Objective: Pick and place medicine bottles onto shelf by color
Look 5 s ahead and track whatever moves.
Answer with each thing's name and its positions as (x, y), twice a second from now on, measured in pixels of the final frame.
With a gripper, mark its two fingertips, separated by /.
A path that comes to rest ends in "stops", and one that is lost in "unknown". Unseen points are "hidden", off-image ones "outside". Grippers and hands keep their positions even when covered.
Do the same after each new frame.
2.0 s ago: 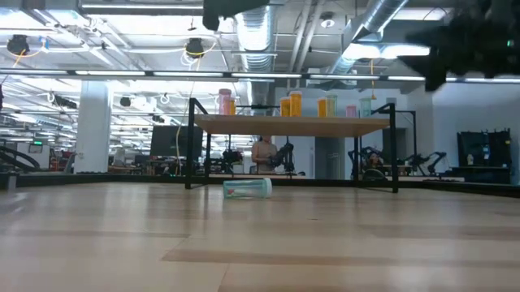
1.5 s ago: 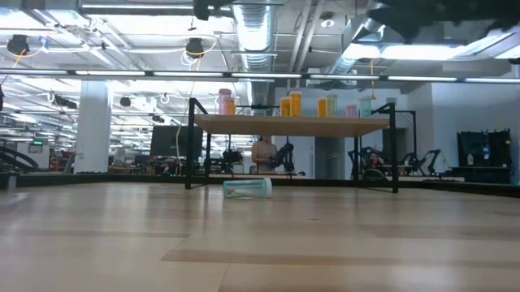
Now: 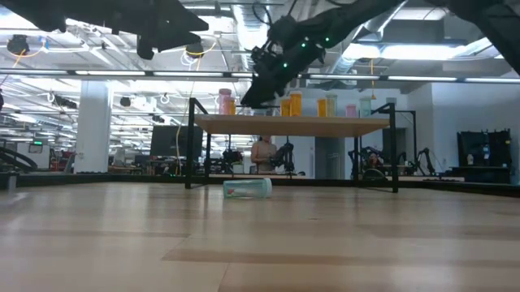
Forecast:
robot's left gripper: (201, 39)/(209, 29) (200, 43)/(208, 34) (201, 44)/(208, 34) (201, 44)/(208, 34) (201, 43)/(208, 34) (201, 43)/(209, 34) (201, 49)/(209, 40) stops
robot's right gripper: (242, 100)/(247, 103) (244, 107)/(249, 109) (243, 107)/(248, 109) (245, 90)/(249, 91) (251, 91)/(254, 93) (246, 106)/(248, 107) (244, 115)/(247, 116) (245, 118)/(247, 120) (246, 119)/(247, 119) (248, 111)/(250, 112) (251, 93)/(252, 95)

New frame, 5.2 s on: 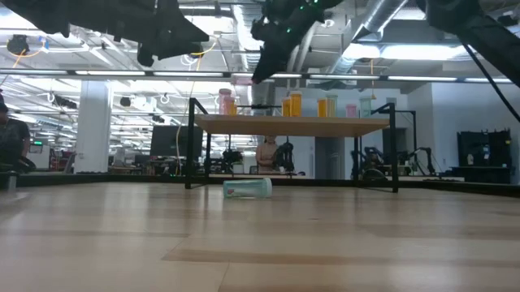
small pink medicine bottle: (244, 79) (259, 52) (276, 43) (294, 35) stops
robot's left gripper: (201, 49)/(209, 40) (206, 40)/(213, 24) (220, 37)/(225, 15) (271, 51)/(280, 31) (281, 49)/(290, 28) (281, 44)/(290, 22) (284, 35)/(291, 16) (287, 26)/(291, 15) stops
robot's right gripper: (254, 79)/(256, 81) (272, 52)/(271, 59) (301, 45)/(299, 52) (315, 34)/(311, 42) (313, 39)/(310, 47) (315, 38)/(311, 46) (315, 35)/(311, 43) (313, 36)/(309, 43) (312, 35)/(309, 43) (312, 35)/(309, 43) (321, 37)/(314, 55)

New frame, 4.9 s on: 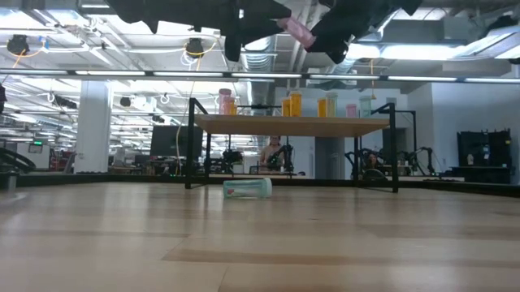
small pink medicine bottle: (298, 32) (293, 43) (264, 50) (261, 70) (262, 84) (263, 95) (264, 107) (264, 108) (264, 109) (264, 109) hidden
robot's left gripper: (288, 26)/(290, 15) (284, 38)/(288, 28) (258, 45)/(264, 40) (257, 61)/(263, 59) (260, 85)/(267, 84) (262, 104)/(269, 103) (259, 104)/(269, 103) (261, 90)/(273, 89) (265, 69)/(277, 67) (281, 103)/(292, 98) (270, 151)/(283, 148)
robot's right gripper: (314, 33)/(308, 49) (344, 19)/(335, 39) (371, 26)/(358, 44) (367, 35)/(355, 52) (370, 38)/(358, 56) (371, 40)/(359, 57) (371, 40)/(359, 57) (373, 43)/(360, 60) (385, 35)/(371, 53) outside/(406, 12) outside

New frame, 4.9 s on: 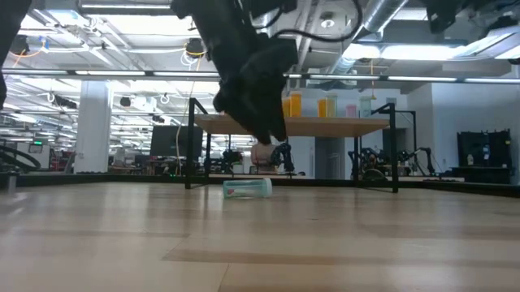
translucent green medicine bottle: (248, 189) (245, 189) (245, 189) (245, 189) (245, 189) (248, 185) (262, 166) (292, 83) (285, 74) (276, 84) (271, 94)
robot's left gripper: (269, 143)/(282, 141) (263, 179)/(274, 181) (257, 197)/(266, 201) (255, 198)/(262, 202) (257, 198)/(264, 201) (260, 198)/(265, 200) (274, 181)/(279, 182) (303, 67)/(312, 65) (285, 70)/(295, 69) (276, 73)/(285, 70) (272, 80)/(280, 77)

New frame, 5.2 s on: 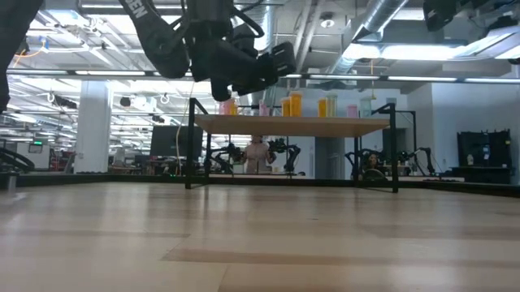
translucent green medicine bottle: (270, 98) (267, 105) (270, 108) (273, 110) (276, 112) stops
robot's left gripper: (270, 85)/(279, 82) (269, 96)/(278, 93) (267, 100)/(279, 96) (273, 92)/(287, 88) (276, 93)/(289, 89) (284, 67)/(299, 64) (286, 59)/(300, 56) (268, 88)/(281, 85) (267, 99)/(279, 96) (266, 78)/(278, 74) (267, 71)/(279, 67)

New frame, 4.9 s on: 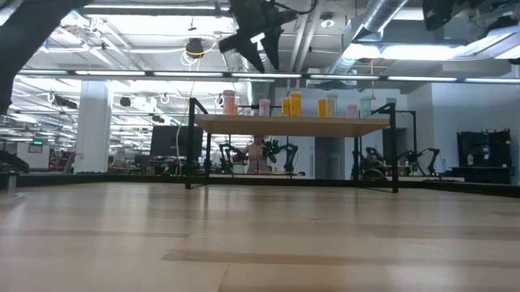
translucent green medicine bottle: (276, 113) (276, 113) (276, 113) (276, 113) (277, 113) (279, 113) (275, 112) (271, 94) (267, 65) (275, 44) (284, 30)
robot's left gripper: (265, 72)/(276, 69) (266, 92)/(277, 90) (270, 108)/(282, 107) (270, 115)/(282, 114) (272, 115)/(278, 114) (270, 115)/(275, 114) (263, 119)/(273, 117) (267, 115)/(272, 114) (265, 82)/(271, 82) (265, 40)/(270, 41) (267, 38)/(272, 38)
robot's right gripper: outside outside/(414, 1) outside/(414, 2) outside/(414, 2) outside/(414, 2) outside/(415, 3) outside/(415, 3) outside/(415, 4) outside/(416, 6) outside/(418, 10) outside

